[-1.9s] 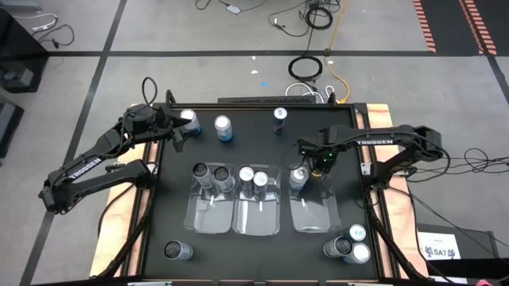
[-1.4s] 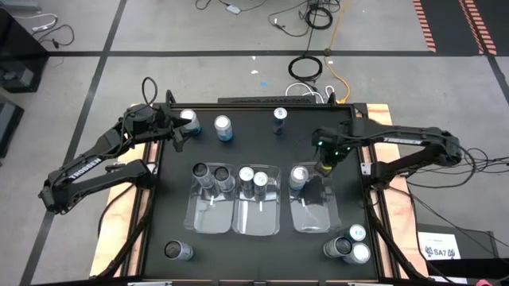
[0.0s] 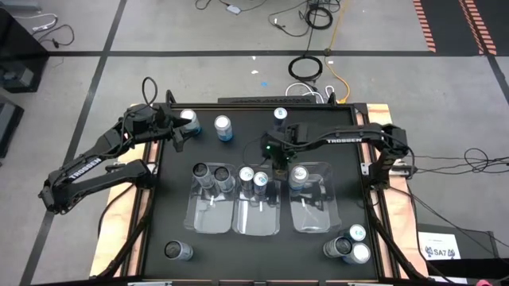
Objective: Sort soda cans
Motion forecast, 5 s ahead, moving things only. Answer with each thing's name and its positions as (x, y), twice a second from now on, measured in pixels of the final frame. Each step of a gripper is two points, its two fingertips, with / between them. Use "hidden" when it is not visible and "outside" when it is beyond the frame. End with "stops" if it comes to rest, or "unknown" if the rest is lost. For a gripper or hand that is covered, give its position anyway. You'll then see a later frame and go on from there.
robot's left gripper: (192, 121)/(198, 130) (192, 121)/(198, 130) (192, 121)/(198, 130) (192, 121)/(198, 130) (192, 121)/(198, 130) (192, 121)/(198, 130) (191, 114)/(198, 123) (186, 105)/(197, 115) (183, 101)/(199, 105) (182, 111)/(198, 115) (183, 117)/(199, 122)
robot's right gripper: (274, 168)/(276, 158) (273, 174)/(274, 164) (276, 171)/(277, 168) (274, 171)/(274, 167) (279, 161)/(280, 152) (292, 155)/(298, 147) (292, 168)/(298, 163) (292, 164)/(298, 158) stops

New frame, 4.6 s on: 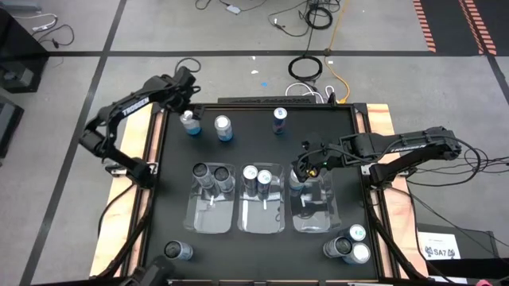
white and blue can: (190, 122) (190, 122) (190, 122) (189, 98) (220, 99) (246, 135) (252, 185) (249, 237) hidden hidden hidden
robot's left gripper: (183, 112)/(199, 117) (183, 118)/(198, 123) (182, 118)/(195, 123) (181, 95)/(194, 99) (209, 89)/(218, 99) (240, 122)/(243, 139) (247, 172)/(245, 193) (248, 223)/(244, 244) (242, 236)/(238, 256) (240, 236)/(242, 258) (240, 241)/(244, 263)
robot's right gripper: (292, 163)/(298, 157) (292, 163)/(298, 157) (292, 163)/(298, 157) (290, 163)/(296, 157) (290, 163)/(296, 157) (291, 167)/(297, 162) (297, 169)/(303, 163) (304, 173)/(310, 167) stops

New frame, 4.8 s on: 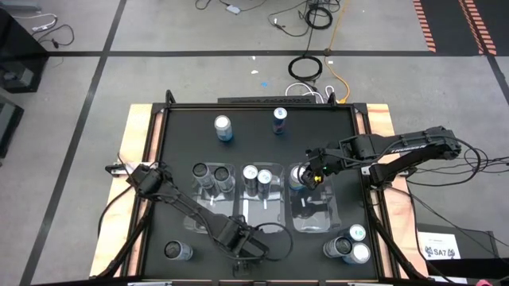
robot's left gripper: (242, 239)/(244, 262) (243, 242)/(246, 265) (244, 230)/(247, 254) (239, 158)/(243, 184) (229, 90)/(234, 111) (216, 91)/(225, 102) (210, 91)/(220, 100) (214, 97)/(225, 106) (216, 112)/(226, 122) (220, 112)/(231, 122) (219, 120)/(229, 130)
robot's right gripper: (304, 173)/(309, 167) (304, 173)/(309, 167) (304, 173)/(309, 167) (301, 173)/(307, 167) (294, 165)/(301, 160) (292, 159)/(299, 157) (289, 162)/(296, 159) stops

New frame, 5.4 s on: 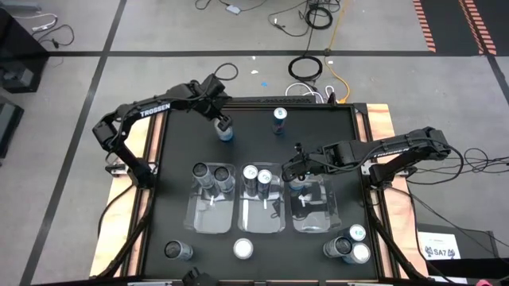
white and blue can: (224, 129) (224, 129) (224, 129) (224, 128) (235, 145) (254, 173) (272, 202) (275, 224) (273, 244) (272, 249) (272, 248)
robot's left gripper: (221, 115)/(231, 125) (216, 121)/(226, 131) (219, 119)/(230, 129) (220, 122)/(230, 132) (224, 120)/(232, 129) (242, 121)/(246, 132) (269, 183)/(266, 204) (282, 226)/(281, 248) (274, 240)/(274, 260) stops
robot's right gripper: (286, 164)/(294, 161) (286, 164)/(294, 161) (284, 164)/(292, 161) (284, 164)/(291, 161) (284, 164)/(291, 161) (302, 162)/(309, 159) (311, 161)/(319, 156) (322, 160)/(330, 155) (324, 160)/(332, 155) (324, 163)/(332, 158) (324, 166)/(332, 161)

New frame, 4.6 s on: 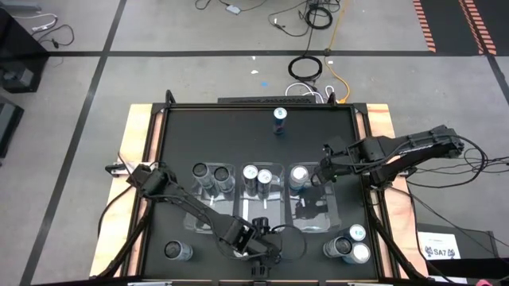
robot's left gripper: (272, 241)/(273, 261) (273, 239)/(274, 260) (273, 239)/(274, 260) (271, 238)/(273, 261) (272, 239)/(274, 263) (280, 235)/(277, 262) (273, 175)/(268, 201) (273, 115)/(267, 135) (237, 60)/(234, 72) (205, 22)/(222, 33) (197, 75)/(213, 86)
robot's right gripper: (324, 164)/(332, 159) (324, 166)/(332, 161) (324, 166)/(332, 161) (324, 166)/(332, 161) (324, 166)/(332, 161) (324, 166)/(331, 161) (317, 170)/(325, 165) (296, 169)/(303, 165) (293, 139)/(301, 135) (295, 124)/(303, 120) (295, 122)/(303, 117)

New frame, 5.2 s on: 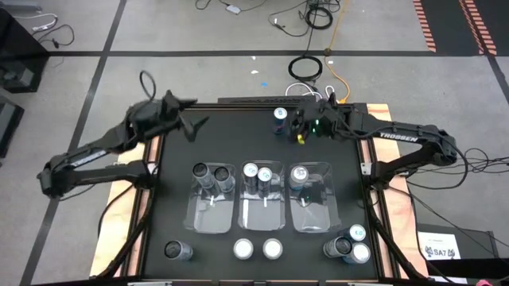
slim blue and silver can: (279, 121) (279, 121) (279, 121) (279, 121) (279, 121) (279, 121) (279, 122) (279, 125) (270, 142) (262, 160) (258, 184)
robot's left gripper: (198, 99)/(210, 115) (197, 123)/(210, 135) (202, 129)/(212, 144) stops
robot's right gripper: (287, 120)/(294, 114) (281, 104)/(287, 100) (275, 96)/(281, 91) (276, 104)/(292, 93) (272, 109)/(288, 102) (271, 117)/(286, 111) (273, 121)/(285, 116) (276, 122)/(285, 119) (275, 113)/(284, 109) (262, 159)/(269, 153) (258, 189)/(265, 180)

